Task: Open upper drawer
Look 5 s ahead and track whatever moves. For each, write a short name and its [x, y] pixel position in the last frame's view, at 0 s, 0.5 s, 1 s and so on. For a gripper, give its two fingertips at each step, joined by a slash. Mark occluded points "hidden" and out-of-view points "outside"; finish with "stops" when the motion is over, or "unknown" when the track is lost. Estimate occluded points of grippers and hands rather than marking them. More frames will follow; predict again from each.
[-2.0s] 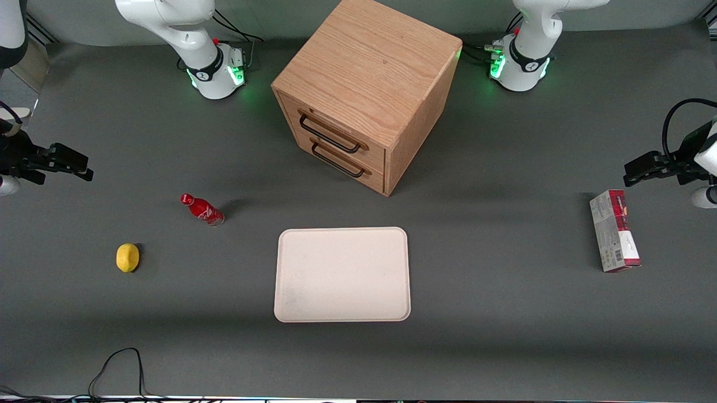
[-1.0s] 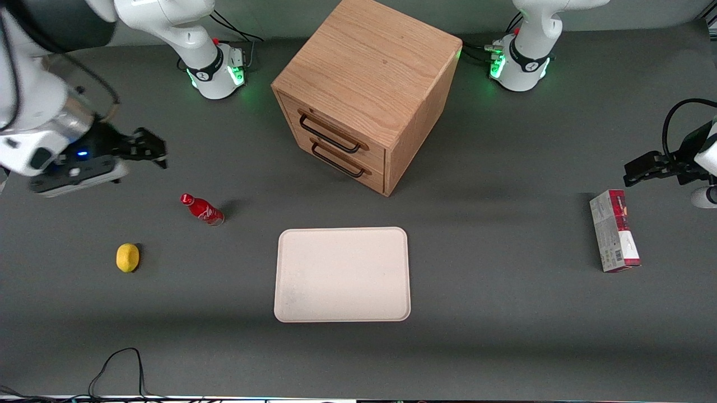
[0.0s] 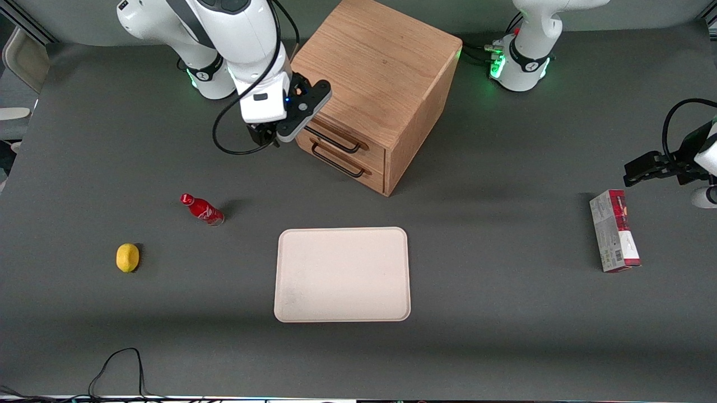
upper wooden drawer with black handle: [358, 97] [358, 97] [358, 97] [358, 97] [358, 97] [358, 97] [358, 97] [358, 97] [358, 97] [351, 108] [343, 119]
gripper: [275, 144]/[303, 115] [289, 137]/[313, 106] [296, 149]/[319, 119] [300, 157]/[323, 128] [305, 159]/[326, 131] [305, 161]/[326, 133] [303, 163]/[325, 135] [305, 167]/[326, 139] [308, 171]/[329, 145] [295, 183]/[317, 157] [284, 192]/[308, 166]

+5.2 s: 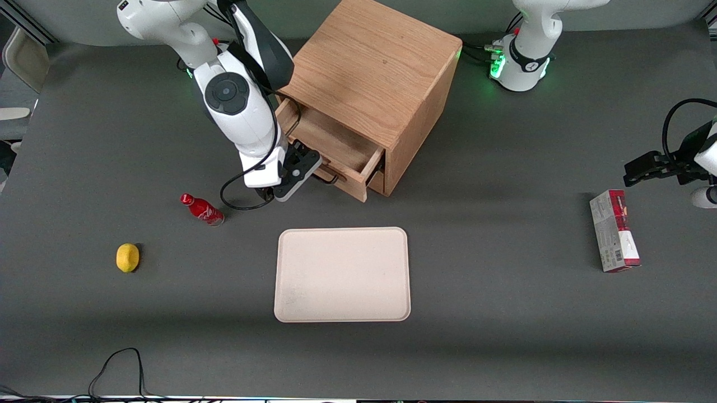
upper wooden drawer with black handle: [341, 123] [330, 138] [324, 147] [317, 155] [312, 162] [307, 168] stops
gripper: [279, 197]/[304, 171] [265, 214]/[290, 187] [249, 231]/[273, 203] [251, 237]/[275, 209] [251, 246]/[275, 217] [236, 256]/[260, 227] [235, 258]/[259, 229] [237, 256]/[260, 226] [224, 255]/[250, 223] [181, 234]/[215, 205] [103, 203]/[147, 191]

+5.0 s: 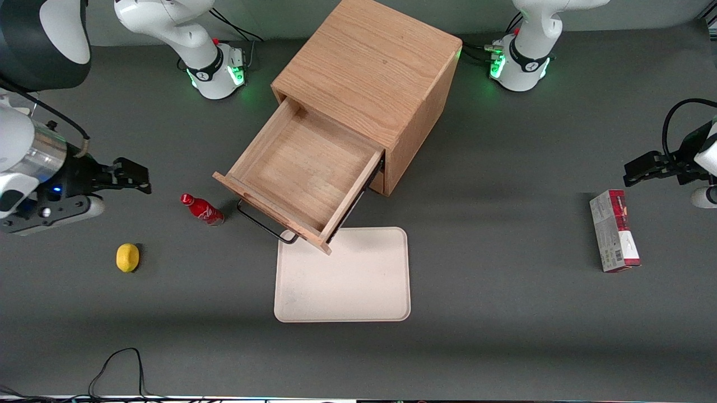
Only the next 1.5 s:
gripper: [104, 204]/[149, 191] [46, 189]/[92, 185] stops

